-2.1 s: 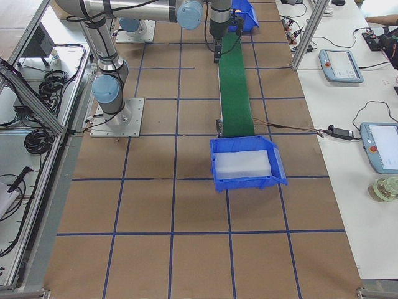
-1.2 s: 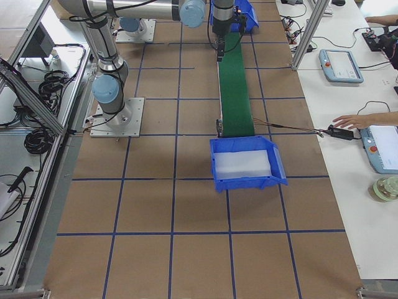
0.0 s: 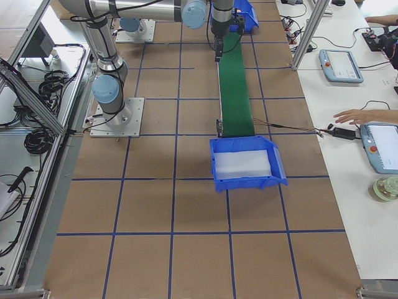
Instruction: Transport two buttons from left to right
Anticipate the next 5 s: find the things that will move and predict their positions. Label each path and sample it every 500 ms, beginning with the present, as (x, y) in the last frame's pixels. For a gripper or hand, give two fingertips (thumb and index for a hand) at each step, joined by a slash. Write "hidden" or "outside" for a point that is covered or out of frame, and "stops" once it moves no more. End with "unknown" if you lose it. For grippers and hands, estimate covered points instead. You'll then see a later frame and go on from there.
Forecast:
robot's left gripper: outside outside outside outside outside (246, 2)/(237, 5) (246, 5)/(236, 8) (244, 8)/(233, 11) (242, 10)/(232, 13) (241, 11)/(233, 13) (240, 9)/(236, 11)

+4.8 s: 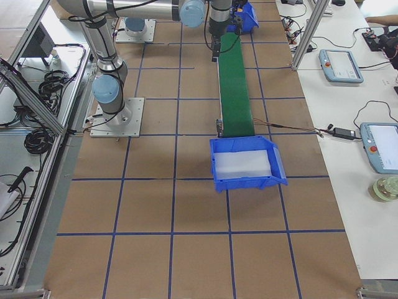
yellow-capped push button: hidden hidden hidden hidden hidden (235, 40) (235, 42) (235, 43) (234, 45) (234, 47) (235, 49)
robot's left gripper: (239, 11)/(235, 12) outside/(234, 1) outside (233, 3)/(230, 6) (235, 25)/(233, 29) (236, 33)/(234, 37) (236, 32)/(233, 38) (238, 22)/(234, 30) outside/(234, 7) outside outside

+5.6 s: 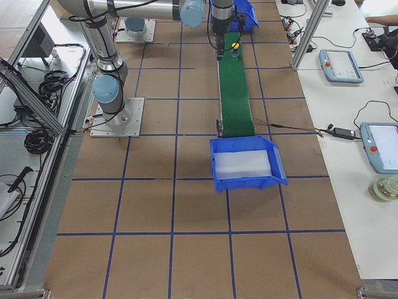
yellow-capped push button: (235, 51) (235, 53) (236, 54) (236, 56) (236, 58) (236, 60) (236, 62) (237, 62) (238, 62) (239, 66) (238, 86)
robot's left gripper: outside/(232, 1) (241, 7)/(229, 8) (238, 13)/(226, 14) (239, 16)/(228, 17) (240, 19)/(228, 20) (239, 20)/(228, 22) (237, 20)/(231, 22) (237, 14)/(232, 15) (234, 2)/(229, 4) outside outside/(228, 2)
robot's right gripper: (218, 47)/(219, 60) (221, 46)/(224, 58) (227, 45)/(230, 57) (232, 47)/(233, 58) (235, 47)/(235, 58) (235, 47)/(236, 57) (237, 49)/(237, 59) (237, 52)/(238, 60) (236, 55)/(237, 60) (240, 55)/(241, 60) (243, 72)/(245, 78)

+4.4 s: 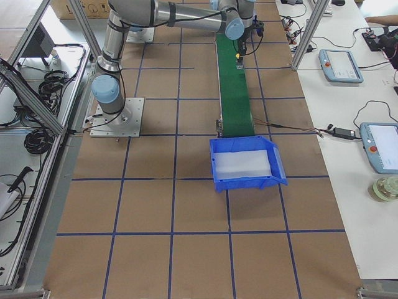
yellow-capped push button: (239, 62) (238, 82) (238, 104) (239, 126) (241, 142) (244, 148) (248, 152) (251, 155) (254, 157) (242, 159) (238, 160)
red-capped push button: hidden hidden hidden hidden (228, 32) (228, 38) (228, 42) (228, 43) (228, 44) (228, 45) hidden
farther person's hand: outside outside outside outside outside outside (358, 8)/(357, 5) (350, 7)/(348, 3) (341, 6)/(339, 1) stops
robot's left gripper: outside outside/(228, 0) (231, 12)/(229, 16) (232, 27)/(230, 30) (232, 30)/(230, 33) (235, 27)/(232, 33) (238, 16)/(233, 25) outside/(229, 0) outside outside outside
robot's right gripper: (239, 54)/(240, 59) (243, 67)/(245, 73) (236, 97)/(238, 104) (238, 124)/(239, 132) (243, 135)/(244, 144) (246, 141)/(248, 149) (251, 148)/(253, 156) (255, 150)/(257, 158) (254, 150)/(256, 158) (254, 144)/(258, 162) (263, 126)/(270, 144)

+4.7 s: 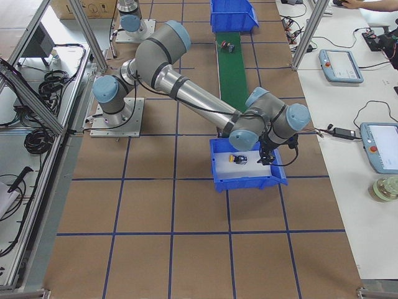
red-capped push button: (228, 46) hidden hidden hidden hidden hidden hidden (229, 59) (230, 60) stops
robot's right gripper: (255, 142)/(260, 161) (267, 110)/(275, 125) (261, 69)/(267, 82) (248, 61)/(254, 73) (244, 58)/(246, 70) (237, 61)/(233, 73) (231, 56)/(227, 66) (230, 54)/(225, 64) (233, 54)/(228, 64) (234, 56)/(229, 66) (235, 59)/(231, 67)

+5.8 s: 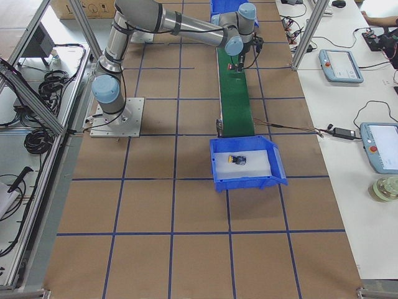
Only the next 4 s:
red-capped push button: (235, 67) (240, 84) (245, 101) (243, 118) (243, 134) (250, 146) (256, 158) (259, 166) (255, 168)
robot's right gripper: (240, 66)/(239, 70) (252, 79)/(253, 83) (252, 96)/(254, 101) (248, 117)/(250, 123) (254, 137)/(256, 144) (263, 151)/(265, 158) (266, 160)/(269, 166) (264, 160)/(267, 167) (263, 149)/(269, 166)

